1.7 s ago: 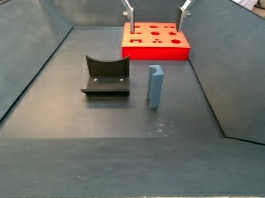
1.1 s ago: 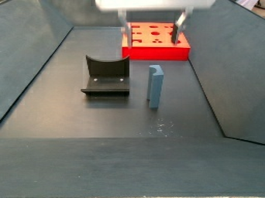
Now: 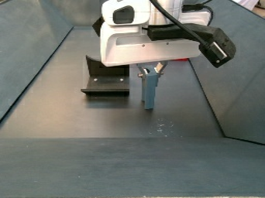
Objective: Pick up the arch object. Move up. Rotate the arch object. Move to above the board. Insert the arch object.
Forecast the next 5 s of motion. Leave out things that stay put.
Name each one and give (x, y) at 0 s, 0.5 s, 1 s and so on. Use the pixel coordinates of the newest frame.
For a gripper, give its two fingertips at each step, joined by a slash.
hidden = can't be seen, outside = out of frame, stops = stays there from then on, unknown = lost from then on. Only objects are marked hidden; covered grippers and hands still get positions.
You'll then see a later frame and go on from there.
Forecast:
blue arch block: (149, 88) (149, 86) (149, 82) (150, 73) (163, 40) (168, 26) (171, 19) (172, 17) (169, 41) (166, 60) (164, 67)
gripper: (140, 86)/(160, 84) (142, 85)/(157, 83) (142, 85)/(157, 83) (142, 72)/(158, 70) (155, 41)/(171, 41) (164, 3)/(181, 3) outside (165, 14)/(181, 14) (162, 40)/(176, 39) (159, 58)/(172, 58) (149, 63)/(178, 63)

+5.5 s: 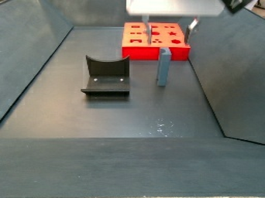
blue arch block: (164, 67) (164, 67) (164, 67) (164, 67) (164, 67) (164, 67) (164, 67) (163, 65) (162, 53) (161, 29) (162, 5)
gripper: (151, 44)/(183, 44) (153, 36)/(186, 40) (154, 34)/(185, 42) (157, 33)/(182, 44) (161, 32)/(178, 45) (165, 32)/(173, 45) (165, 44)/(171, 59) (163, 61)/(167, 70) (161, 49)/(164, 56) (161, 26)/(165, 32) outside/(167, 2)

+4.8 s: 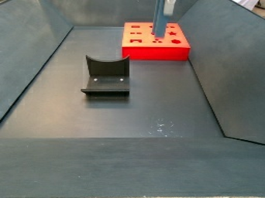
blue arch block: (161, 12) (162, 2) hidden hidden hidden hidden hidden hidden (138, 3) (138, 16) (136, 25)
gripper: (162, 9)/(167, 13) outside outside outside outside outside outside outside outside (132, 14)/(143, 14) (129, 24)/(140, 24)

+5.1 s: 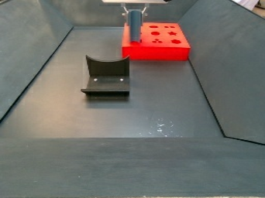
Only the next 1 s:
blue arch block: (135, 26) (136, 26) (134, 32)
gripper: (129, 24)/(140, 25) (130, 25)/(141, 25) (128, 31)/(139, 31)

